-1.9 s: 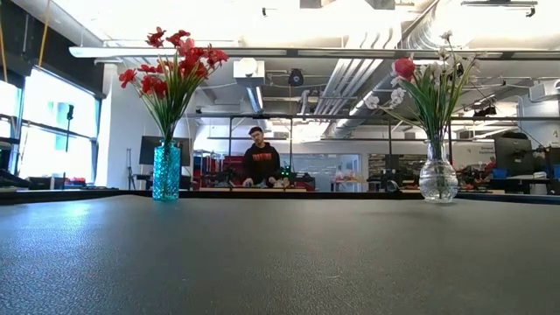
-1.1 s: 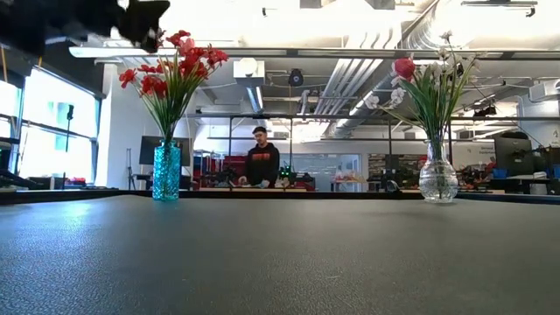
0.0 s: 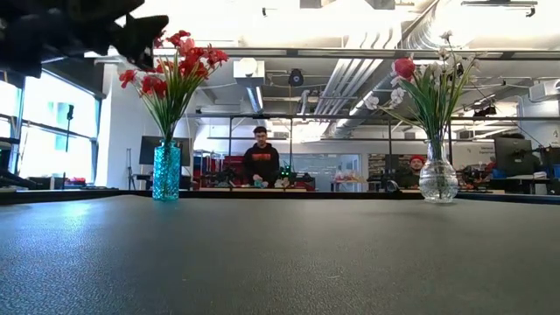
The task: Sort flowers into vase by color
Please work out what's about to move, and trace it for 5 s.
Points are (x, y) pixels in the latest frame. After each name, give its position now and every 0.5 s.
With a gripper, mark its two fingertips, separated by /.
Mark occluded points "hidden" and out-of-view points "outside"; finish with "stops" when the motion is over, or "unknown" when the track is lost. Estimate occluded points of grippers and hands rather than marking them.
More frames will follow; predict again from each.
left gripper: (168, 18)/(144, 0) (156, 20)/(135, 4) (145, 21)/(126, 8) (139, 38)/(122, 26) (133, 39)/(119, 28) (130, 43)/(122, 36) (128, 51)/(124, 46) (126, 60)/(126, 56) (125, 61)/(125, 58) (123, 58)/(123, 54) (122, 58)/(121, 54)

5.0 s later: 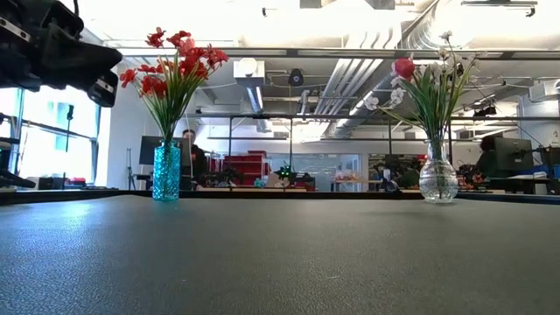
right gripper: outside outside outside outside outside outside (468, 1)/(469, 0) (459, 19)/(460, 17) (447, 42)/(448, 39) (438, 58)/(439, 54) (435, 68)/(436, 64)

